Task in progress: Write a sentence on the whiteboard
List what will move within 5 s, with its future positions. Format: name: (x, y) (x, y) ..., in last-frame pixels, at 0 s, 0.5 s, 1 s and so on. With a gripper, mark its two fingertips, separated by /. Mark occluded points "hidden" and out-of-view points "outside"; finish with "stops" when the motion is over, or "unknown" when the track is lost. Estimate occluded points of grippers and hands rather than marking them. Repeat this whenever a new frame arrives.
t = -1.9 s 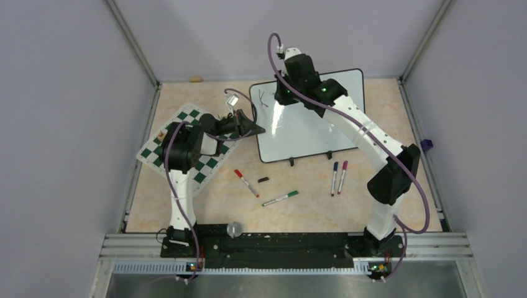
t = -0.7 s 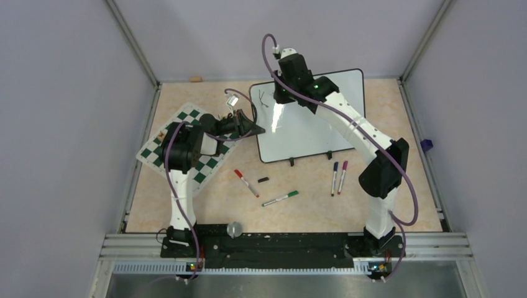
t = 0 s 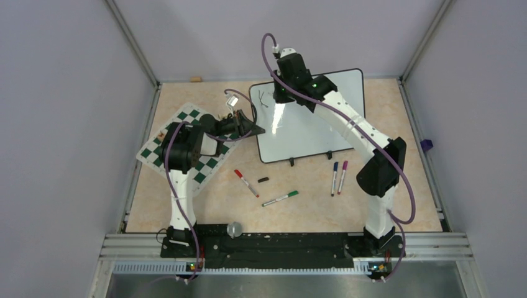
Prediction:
black marker: (276, 92) (275, 92) (275, 93) (276, 96) (276, 97) (279, 103) (278, 105) (282, 97) stops
robot's right gripper: (276, 96)/(277, 96) (275, 96)/(277, 96) (274, 96)/(276, 96) (276, 100)/(277, 100) (277, 100)/(278, 100) (278, 107)/(279, 107) (277, 111)/(279, 110) (281, 100)/(282, 100) stops

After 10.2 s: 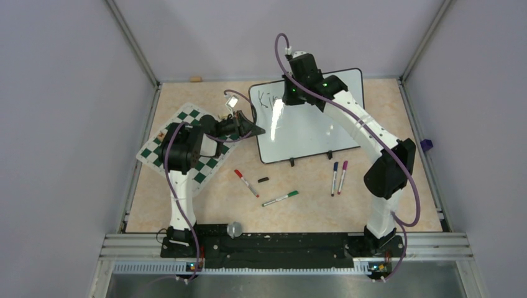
black marker: (285, 95) (286, 98) (287, 100) (286, 97) (285, 95) (283, 95) (282, 97) (284, 100) (285, 102) (293, 99) (299, 98)
robot's right gripper: (286, 99)/(287, 99) (288, 106)/(289, 106) (288, 106)/(289, 106) (285, 102)/(286, 102) (284, 99)/(285, 98) (282, 101)/(283, 100) (282, 101)/(283, 100) (283, 106)/(284, 106) (284, 108)/(285, 108) (291, 98)/(293, 98) (299, 101)/(300, 101)

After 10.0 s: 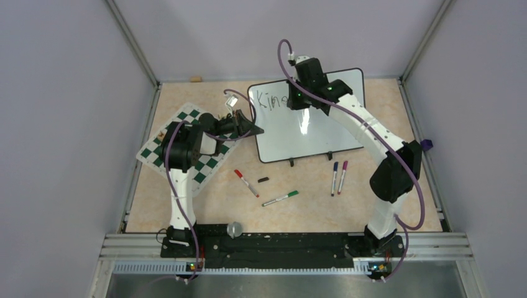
black marker: (290, 99) (292, 103) (295, 100) (297, 98) (298, 100) (300, 101) (300, 102) (300, 100) stops
robot's right gripper: (289, 105)/(290, 104) (292, 109)/(293, 109) (294, 107)/(296, 107) (295, 101)/(296, 101) (297, 101)/(298, 100) (299, 102)/(301, 102) (300, 103)/(301, 103) (299, 102)/(300, 102) (299, 99)/(300, 99) (298, 101)/(299, 100) (295, 102)/(297, 102)

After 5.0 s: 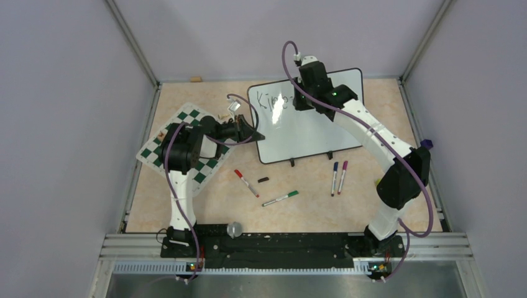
black marker: (296, 100) (298, 102) (299, 103) (299, 102) (303, 97) (306, 95) (306, 95) (305, 95) (306, 96) (307, 98) (306, 101)
robot's right gripper: (295, 102)/(297, 102) (299, 105)/(300, 105) (299, 107)/(300, 107) (298, 107)/(299, 107) (302, 100)/(304, 99) (305, 99)/(307, 98) (306, 98)/(308, 98) (304, 98)/(305, 98) (305, 100)/(306, 100) (307, 102)/(308, 102) (306, 106)/(307, 106)

